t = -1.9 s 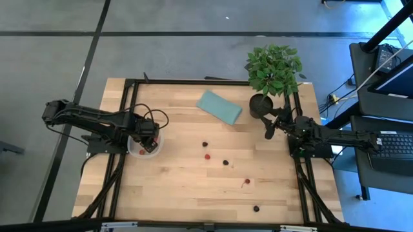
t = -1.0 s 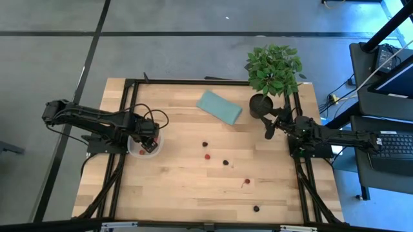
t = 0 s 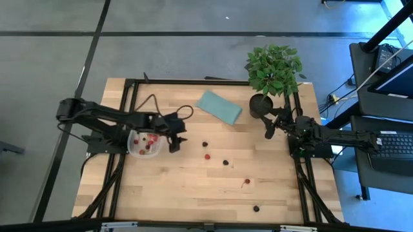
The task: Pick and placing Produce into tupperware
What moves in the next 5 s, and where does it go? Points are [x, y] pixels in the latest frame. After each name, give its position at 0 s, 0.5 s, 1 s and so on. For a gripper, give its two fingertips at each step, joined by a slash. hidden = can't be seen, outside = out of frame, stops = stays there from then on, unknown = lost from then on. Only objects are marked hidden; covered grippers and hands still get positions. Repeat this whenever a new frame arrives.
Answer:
robot's left gripper: [186, 132]/[187, 140] [203, 135]/[202, 143] [207, 138]/[207, 146] [207, 140]/[207, 148] [206, 140]/[206, 148] [206, 141]/[206, 148] [206, 143]/[206, 146] [196, 138]/[196, 141] [149, 135]/[151, 137] [143, 138]/[146, 140] [144, 139]/[147, 142]

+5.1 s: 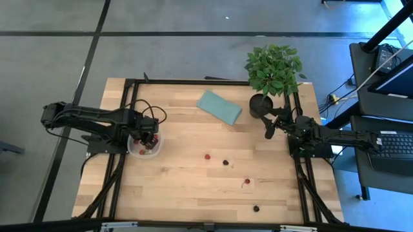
robot's left gripper: [144, 139]/[147, 142] [144, 139]/[147, 142] [145, 138]/[148, 142] [180, 126]/[181, 132] [192, 131]/[192, 141] [207, 145]/[205, 156] [211, 152]/[209, 162] [208, 151]/[207, 161] [209, 152]/[207, 162] stops

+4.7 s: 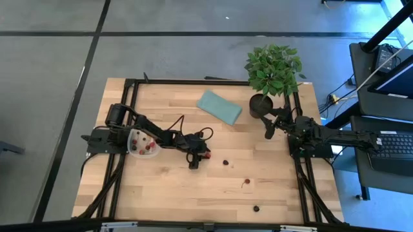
red raspberry: [208, 155] [208, 155] [204, 150] [181, 141] [161, 140] hidden hidden hidden hidden [143, 140] [143, 140]
robot's left gripper: [208, 154]/[207, 160] [208, 155]/[208, 159] [207, 152]/[207, 156] [184, 138]/[185, 142] [148, 138]/[150, 140] [145, 141]/[147, 143] [144, 141]/[148, 144] [144, 141]/[148, 144] [166, 132]/[168, 136] [192, 127]/[192, 132] [190, 133]/[189, 139]
robot's right gripper: [258, 115]/[263, 108] [258, 115]/[263, 108] [258, 115]/[263, 108] [258, 115]/[263, 108] [258, 115]/[263, 108] [258, 115]/[263, 108] [258, 115]/[263, 108] [258, 115]/[263, 108] [258, 115]/[263, 108] [260, 111]/[265, 105] [253, 124]/[255, 115]

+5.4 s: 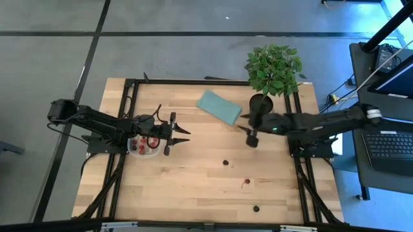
blackberry: [226, 162] [226, 162] hidden hidden hidden hidden hidden hidden [191, 144] stops
robot's right gripper: [238, 127]/[240, 117] [229, 154]/[232, 145] [225, 168]/[227, 160] [224, 168]/[227, 159] [224, 168]/[226, 160] [224, 166]/[225, 162] [212, 161]/[213, 157] [197, 148]/[198, 144] [190, 145]/[191, 142] stops

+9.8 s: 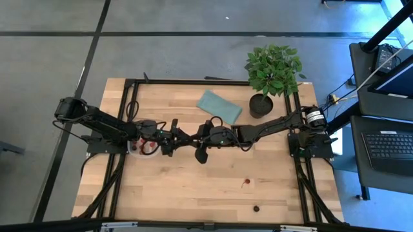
blackberry: [192, 141] [192, 138] [192, 136] [185, 130] [170, 132] [164, 134] [165, 132] hidden hidden hidden hidden
robot's left gripper: [194, 139]/[193, 142] [194, 139]/[193, 142] [194, 137]/[193, 141] [190, 126]/[190, 130] [169, 127]/[169, 131] [167, 131]/[167, 135] [166, 130]/[166, 133] [153, 133]/[154, 137] [140, 137]/[142, 140] stops
robot's right gripper: [187, 145]/[189, 140] [187, 148]/[190, 139] [189, 150]/[192, 138] [196, 151]/[200, 140] [198, 151]/[202, 141] stops

